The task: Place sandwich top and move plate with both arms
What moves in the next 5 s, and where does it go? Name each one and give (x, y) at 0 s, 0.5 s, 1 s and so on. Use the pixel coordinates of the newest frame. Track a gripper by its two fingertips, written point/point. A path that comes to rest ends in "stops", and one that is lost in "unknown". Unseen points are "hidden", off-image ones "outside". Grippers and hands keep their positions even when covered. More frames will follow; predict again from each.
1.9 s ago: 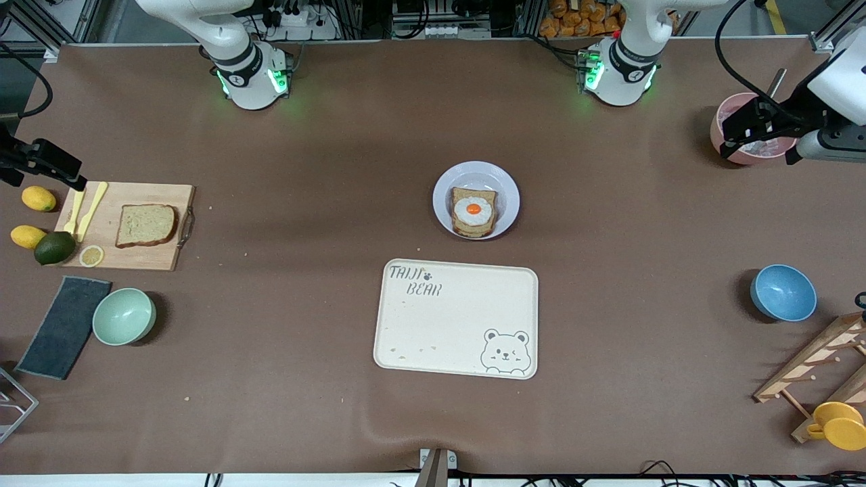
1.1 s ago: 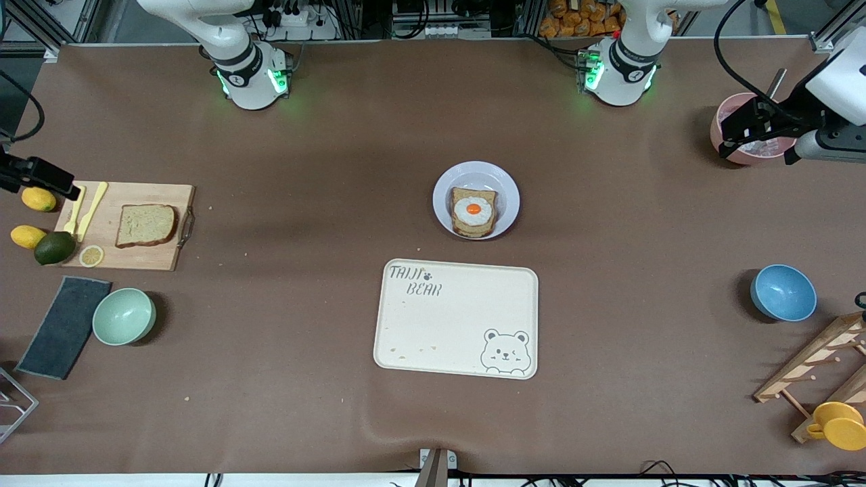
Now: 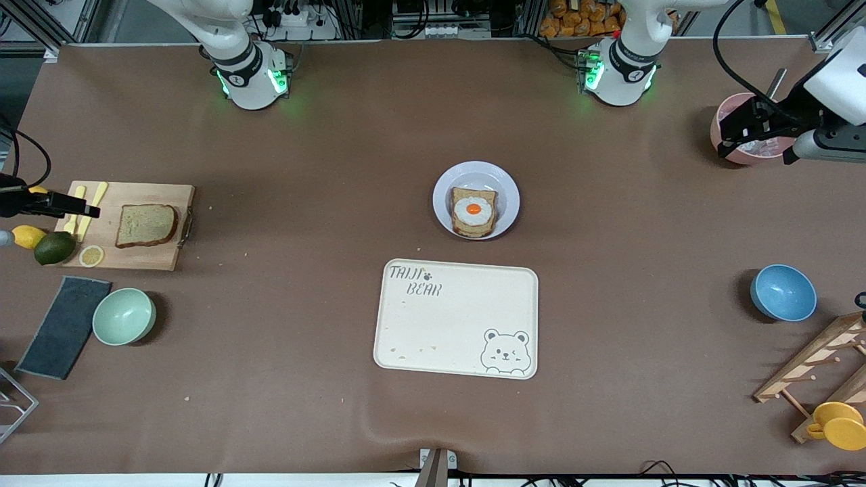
plain bread slice: (146, 225) (146, 225) (146, 225) (146, 225) (146, 225) (147, 225) (151, 224) (168, 222) (203, 224) (264, 232) (342, 225)
robot's right gripper: (65, 214)/(97, 213) (89, 225)/(114, 221) (110, 231)/(129, 227) (113, 232)/(131, 226) (113, 228)/(129, 222) (122, 226)/(125, 225) (127, 224)/(128, 223) (131, 223)/(132, 223) (174, 226)/(174, 226) (235, 237)/(236, 237) (308, 227)/(308, 227)

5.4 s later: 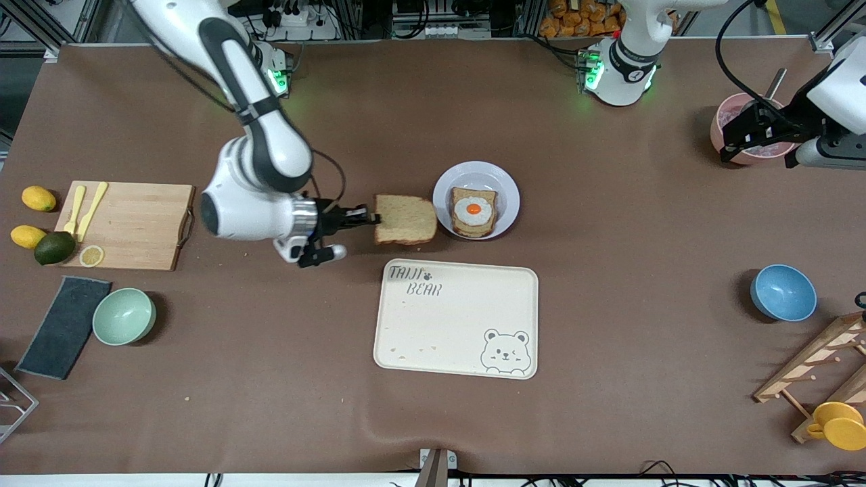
plain bread slice: (405, 219) (431, 212) (457, 206) (468, 205) stops
robot's left gripper: (724, 158)/(783, 163) (724, 158)/(783, 163) (724, 158)/(783, 163) (724, 158)/(783, 163) (724, 158)/(783, 163) (724, 158)/(783, 163) (724, 158)/(783, 163) (723, 158)/(782, 163) (698, 182)/(752, 188) (681, 208)/(726, 213) (651, 221)/(684, 230)
robot's right gripper: (380, 218)/(380, 218) (433, 200)/(434, 200) (444, 197)/(445, 197) (444, 198)/(450, 196) (422, 214)/(450, 208) (360, 244)/(393, 238) (268, 260)/(305, 256) (117, 270)/(160, 262) (74, 195)/(122, 190) (70, 171)/(126, 171) (60, 159)/(119, 158)

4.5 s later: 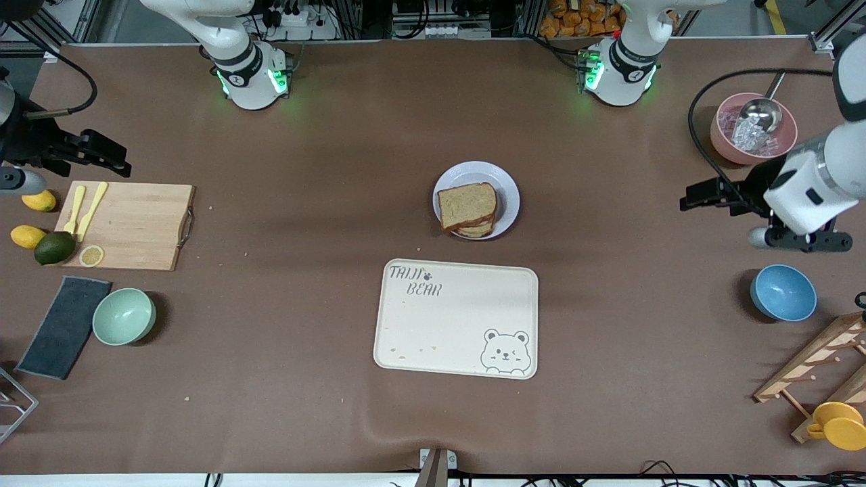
robot's left gripper: (681, 207)/(727, 212) (651, 221)/(685, 230) (609, 222)/(635, 233) (576, 218)/(599, 230) (554, 216)/(571, 231) (508, 207)/(526, 220) (506, 202)/(520, 218) (514, 200)/(526, 216) (507, 196)/(518, 211) (501, 193)/(511, 207) (500, 199)/(503, 205)
robot's right gripper: (71, 171)/(126, 171) (60, 160)/(119, 159) (79, 142)/(138, 142) (63, 148)/(122, 151) (15, 172)/(71, 172) (37, 183)/(90, 184) (39, 181)/(91, 182) stops

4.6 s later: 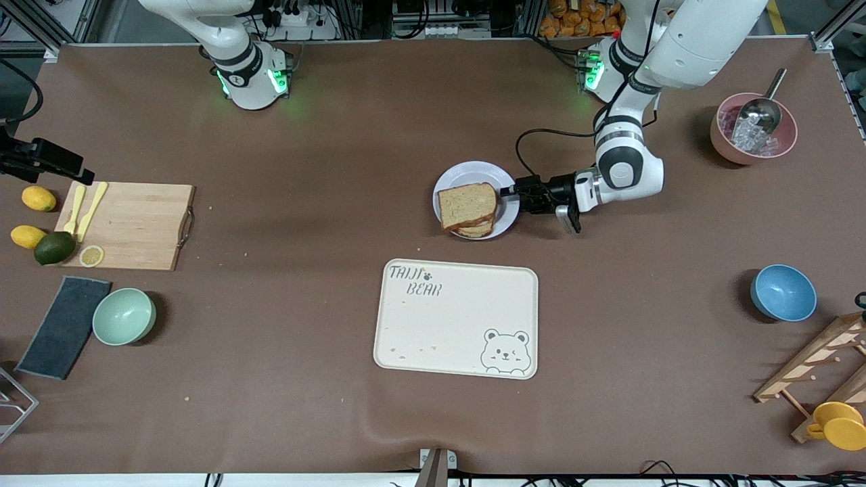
plain bread slice: (467, 206) (469, 201) (472, 197) (474, 195) (477, 211) (477, 245) (466, 288) (454, 309) (443, 319) stops
white round plate: (476, 200) (476, 201) (476, 201) (476, 203) (480, 218) (482, 250) (474, 290) (463, 309) (453, 320) stops
bread slice with fried egg: (474, 212) (474, 212) (474, 212) (474, 215) (480, 231) (485, 265) (480, 307) (468, 327) (459, 338) stops
robot's left gripper: (500, 193)/(510, 207) (501, 201)/(503, 204) (502, 202)/(503, 203) (502, 205)/(503, 207) (509, 217)/(510, 218) (508, 242)/(509, 243) (499, 276)/(500, 276) (482, 296)/(484, 295) (476, 306)/(477, 305) (473, 307)/(478, 305) (479, 310)/(491, 305)

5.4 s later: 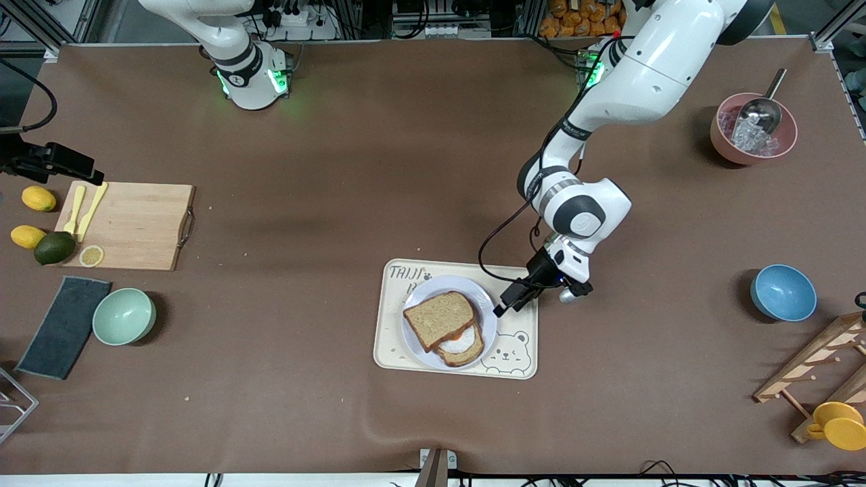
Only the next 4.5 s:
robot's left gripper: (497, 315)/(514, 310) (539, 333)/(565, 333) (594, 352)/(626, 359) (620, 354)/(654, 364) (660, 335)/(698, 349) (681, 296)/(724, 306) (677, 233)/(728, 241) (713, 180)/(769, 187) (721, 175)/(779, 177) (702, 171)/(761, 175)

